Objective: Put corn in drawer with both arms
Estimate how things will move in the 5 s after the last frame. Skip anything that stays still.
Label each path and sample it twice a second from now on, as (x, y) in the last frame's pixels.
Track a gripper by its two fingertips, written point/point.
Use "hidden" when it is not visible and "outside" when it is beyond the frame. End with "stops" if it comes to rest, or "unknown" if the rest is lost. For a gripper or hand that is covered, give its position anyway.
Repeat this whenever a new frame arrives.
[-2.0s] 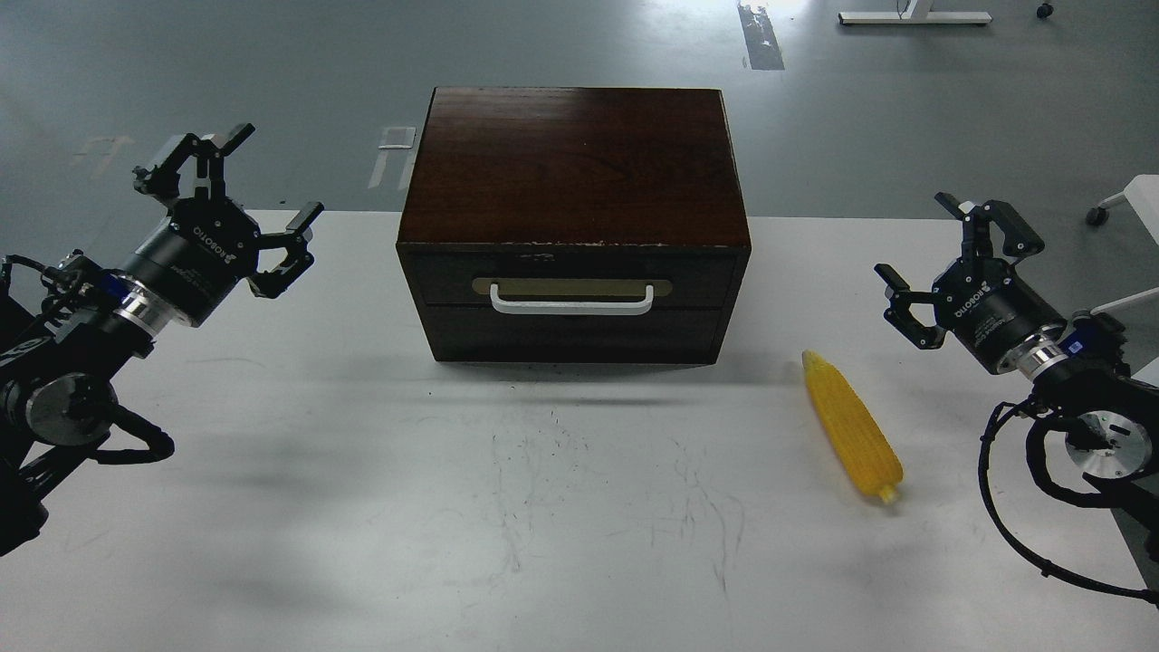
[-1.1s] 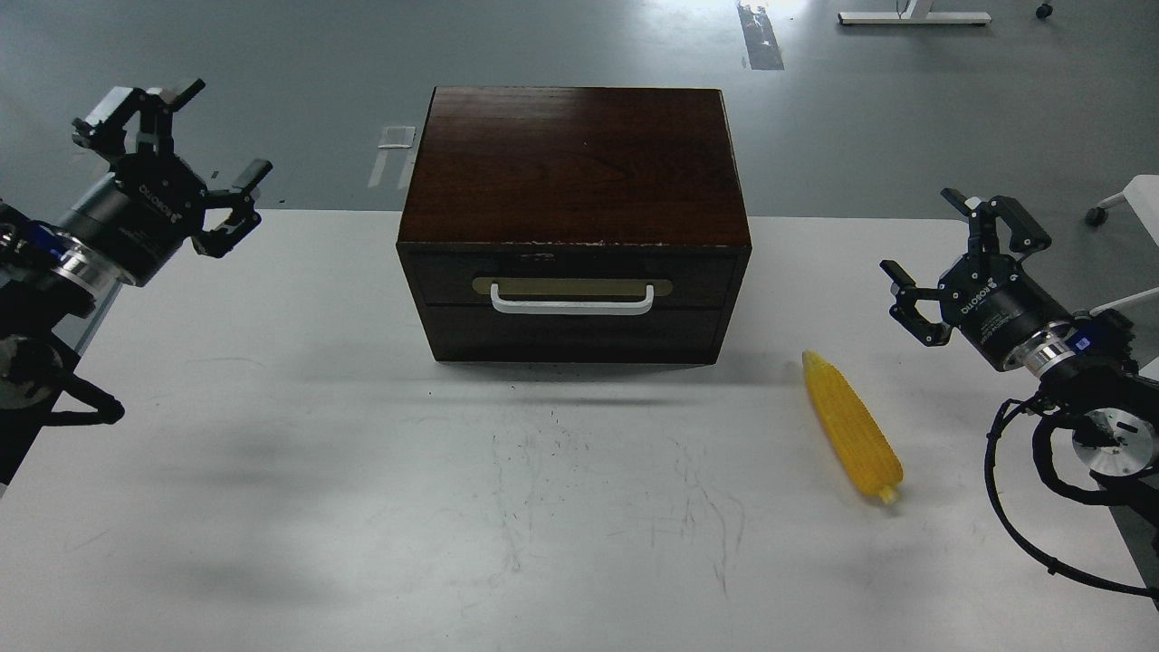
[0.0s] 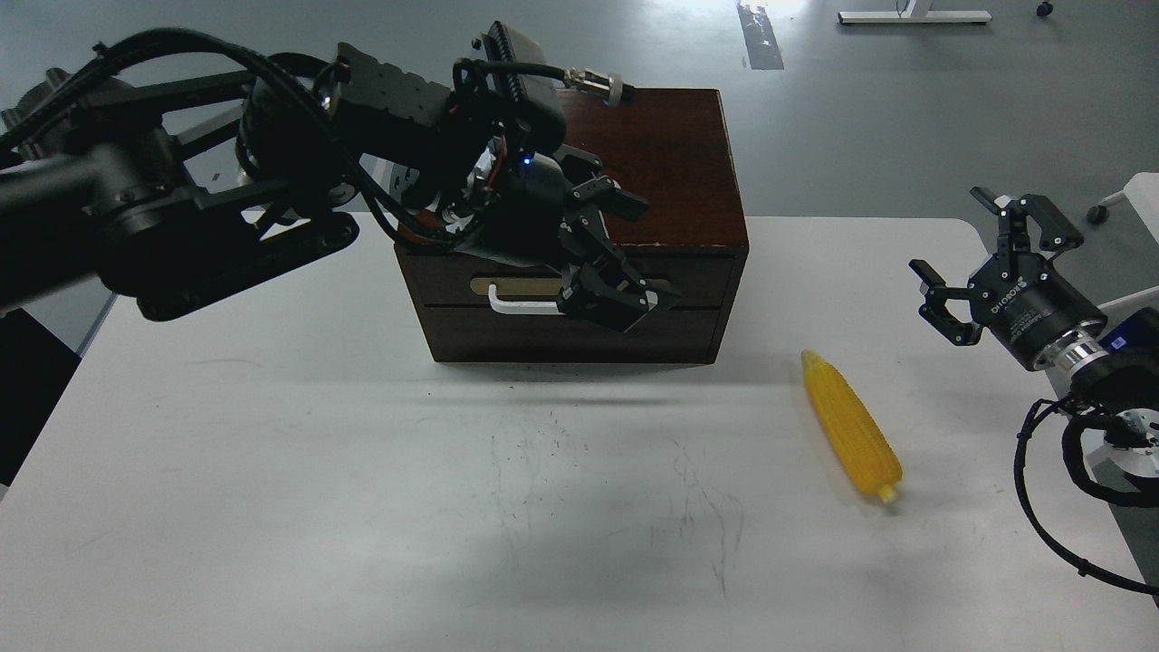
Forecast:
dark wooden drawer with white handle: (572, 279) (572, 279) (572, 279) (572, 279) (572, 279) (572, 279) (572, 284) (572, 301) (572, 318) stops
robot's left gripper: (675, 300)/(645, 218) (621, 351)/(607, 269) (601, 364)/(588, 285) (592, 363)/(578, 285) (586, 367)/(572, 291) (584, 374)/(571, 299) (594, 395)/(583, 318) (601, 439)/(598, 356) (588, 461)/(589, 375) (580, 468)/(582, 381) (615, 438)/(616, 346)

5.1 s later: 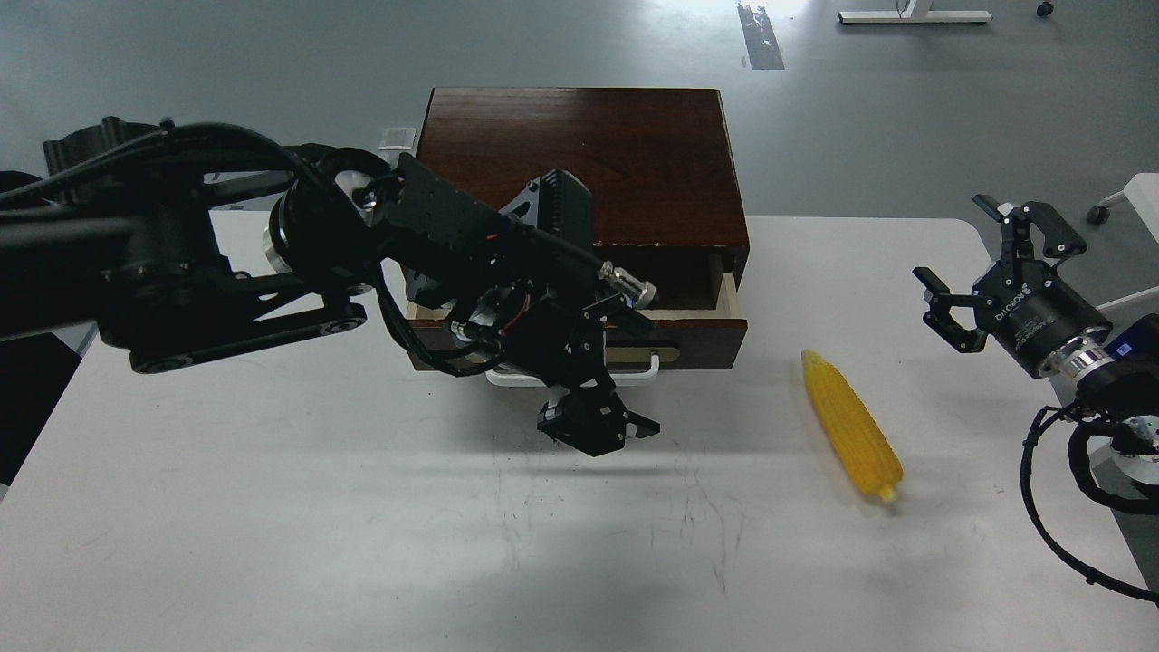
yellow corn cob: (853, 427) (853, 427) (853, 427) (853, 427) (853, 427) (858, 406) (869, 365) (873, 317) (763, 137) (581, 189) (555, 261)
robot's left gripper: (640, 427)/(636, 334) (656, 175)/(622, 200) (368, 45)/(411, 136) (263, 136)/(308, 210) (261, 137)/(309, 211) (262, 133)/(309, 207) (263, 133)/(311, 207) (265, 131)/(312, 206) (265, 121)/(314, 197) (252, 113)/(304, 189) (251, 112)/(303, 188)
robot's right gripper: (985, 202)/(926, 267) (983, 206)/(926, 271) (989, 207)/(932, 272) (957, 221)/(929, 292) (889, 348)/(930, 371) (843, 411)/(891, 417) (834, 446)/(840, 446) (869, 360)/(869, 360) (780, 167)/(781, 167) (624, 220)/(624, 219) (602, 278)/(602, 273)

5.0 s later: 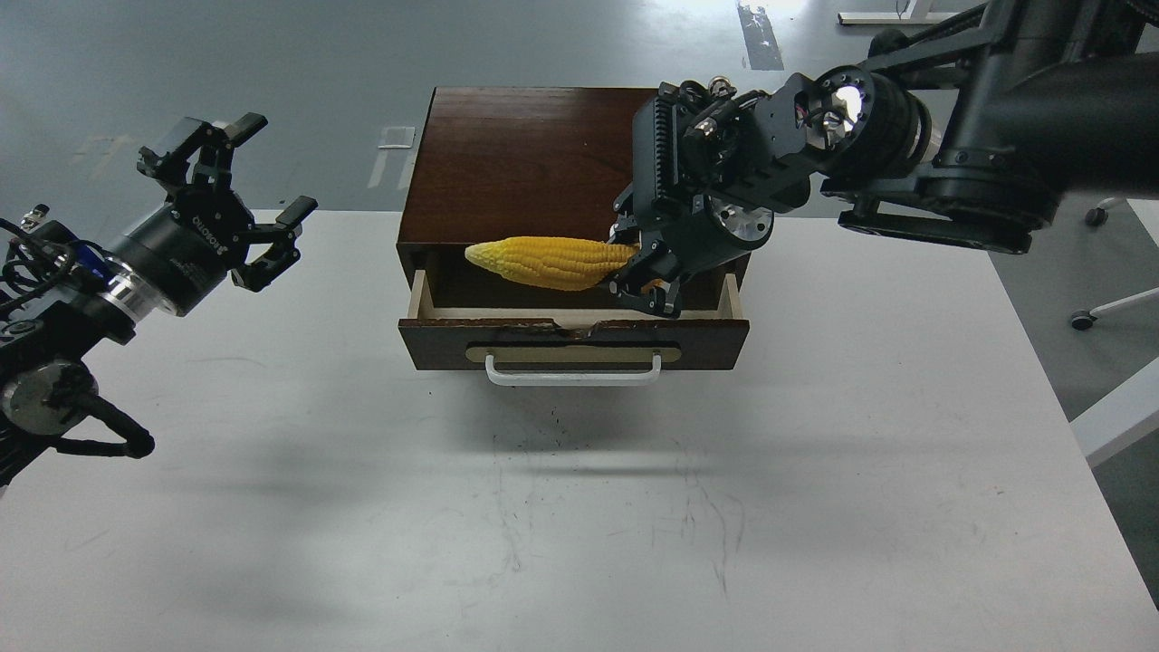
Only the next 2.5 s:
yellow corn cob: (554, 263) (576, 263) (606, 259) (631, 255) stops
robot's right gripper: (602, 279)/(602, 273) (606, 304)/(608, 260) (601, 292)/(605, 233) (597, 266)/(609, 194) (616, 46)/(673, 51) (842, 40)/(821, 114)

